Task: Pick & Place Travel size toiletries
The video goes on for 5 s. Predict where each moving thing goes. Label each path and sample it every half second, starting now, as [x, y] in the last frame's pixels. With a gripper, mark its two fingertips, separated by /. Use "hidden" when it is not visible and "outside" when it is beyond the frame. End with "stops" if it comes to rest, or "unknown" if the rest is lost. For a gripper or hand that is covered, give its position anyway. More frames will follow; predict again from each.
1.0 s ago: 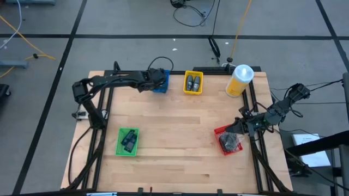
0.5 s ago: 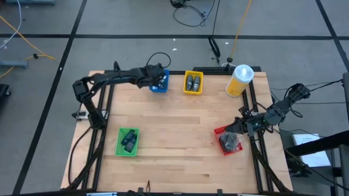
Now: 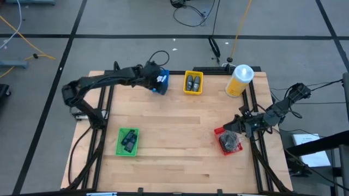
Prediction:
robot's left gripper: [158, 85]/[163, 87] [153, 97]/[153, 97] [137, 111]/[137, 111] [134, 118]/[134, 118] [132, 116]/[132, 116] [133, 114]/[133, 114] [133, 114]/[133, 114] [133, 117]/[133, 118] stops
robot's right gripper: [224, 128]/[223, 127] [230, 119]/[228, 116] [229, 110]/[227, 107] [231, 99]/[230, 97] [236, 107]/[234, 104] [237, 116]/[235, 112] [231, 121]/[230, 118] [223, 128]/[221, 125] [219, 123]/[219, 120] [219, 119]/[218, 116] [219, 119]/[218, 117]

